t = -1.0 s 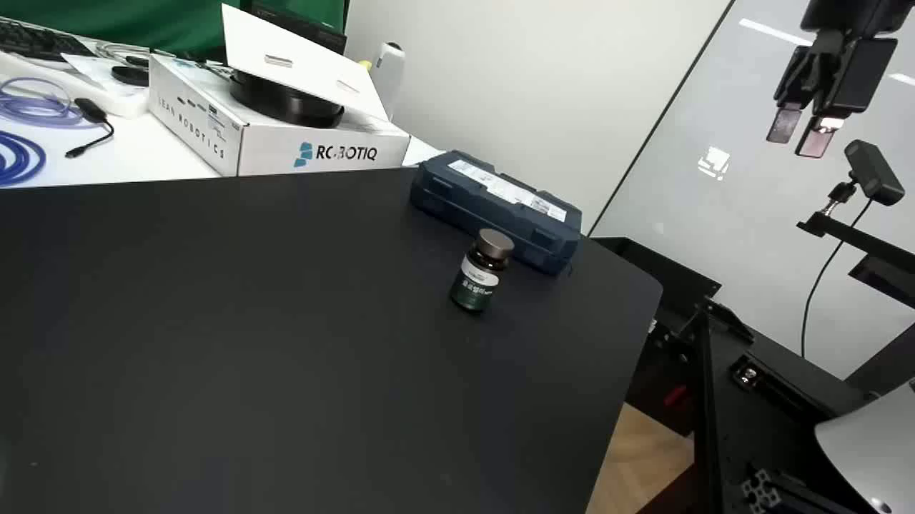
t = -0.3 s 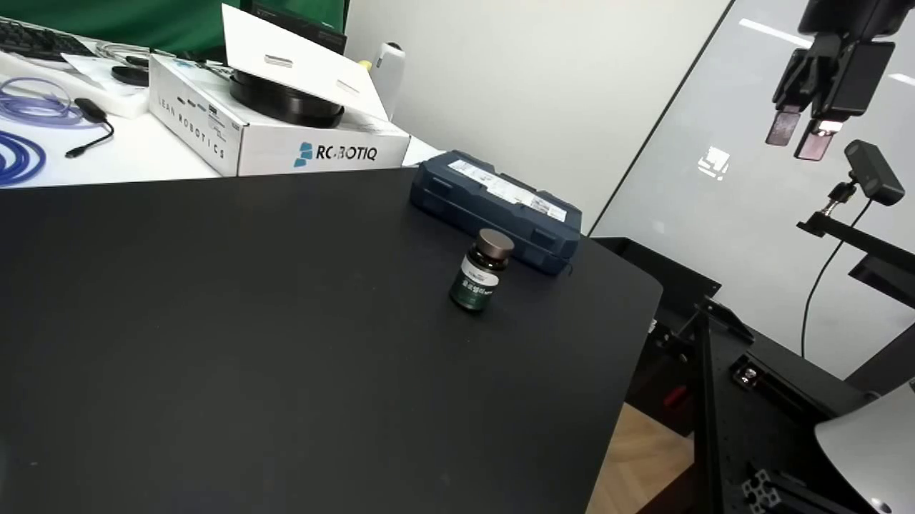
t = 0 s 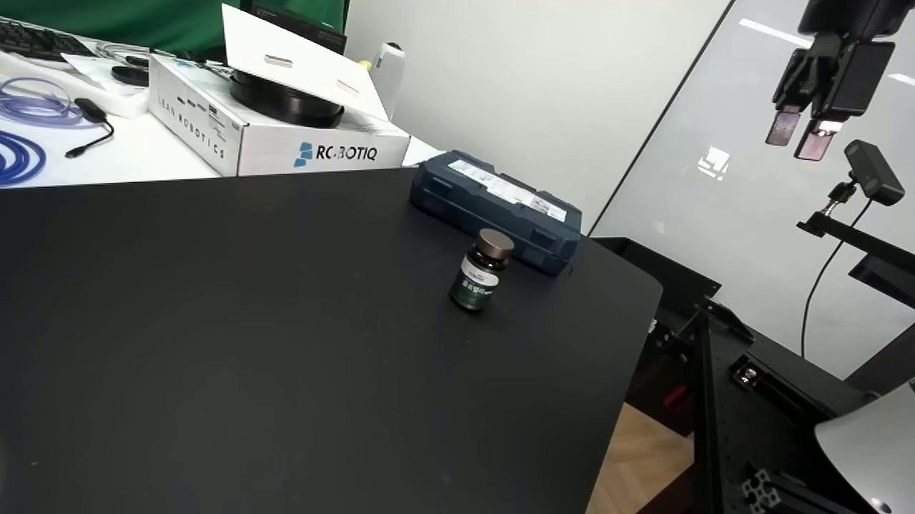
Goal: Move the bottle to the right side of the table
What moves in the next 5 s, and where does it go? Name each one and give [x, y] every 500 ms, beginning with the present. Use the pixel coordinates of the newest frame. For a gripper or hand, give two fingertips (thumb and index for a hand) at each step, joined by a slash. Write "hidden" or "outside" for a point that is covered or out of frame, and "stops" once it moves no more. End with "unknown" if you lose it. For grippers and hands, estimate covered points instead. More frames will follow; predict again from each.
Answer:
human hand: outside outside outside outside outside [882, 368]/[863, 385] outside outside outside [905, 347]/[899, 358] [907, 353]/[902, 364]
gripper: [772, 144]/[800, 157] [762, 140]/[788, 154] [755, 141]/[779, 155] [731, 127]/[752, 143] [657, 85]/[670, 104] [584, 84]/[595, 107] [524, 133]/[533, 157] [499, 170]/[509, 196] [497, 180]/[509, 208] [497, 183]/[508, 211] [486, 195]/[497, 225]

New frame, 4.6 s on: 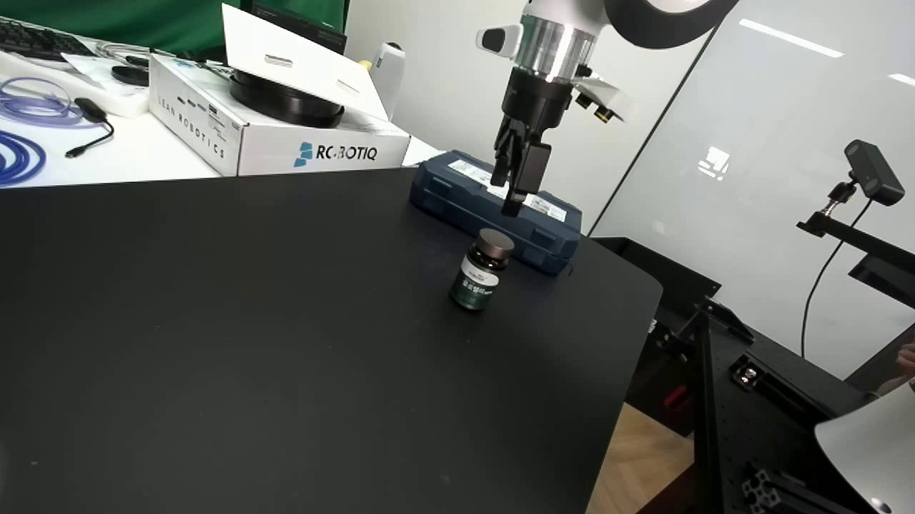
dark bottle with green and white label: [482, 271] [482, 271] [482, 271] [482, 271] [478, 269] [473, 258] [498, 235] [550, 205] [587, 196] [602, 218] [617, 241]
human hand: [905, 347]/[899, 358] [908, 355]/[902, 366] [911, 363]/[905, 373] [910, 365]/[904, 376] [911, 368]/[906, 378] outside outside outside [880, 306]/[871, 320] [864, 318]/[856, 334] [848, 331]/[842, 348]
gripper: [496, 185]/[507, 213] [483, 198]/[493, 228] [480, 221]/[492, 252] [493, 229]/[505, 259] [499, 239]/[507, 260] [492, 237]/[498, 257] [506, 197]/[512, 216] [565, 166]/[570, 181] [620, 168]/[623, 180] [647, 194]/[650, 205] [646, 222]/[648, 234]

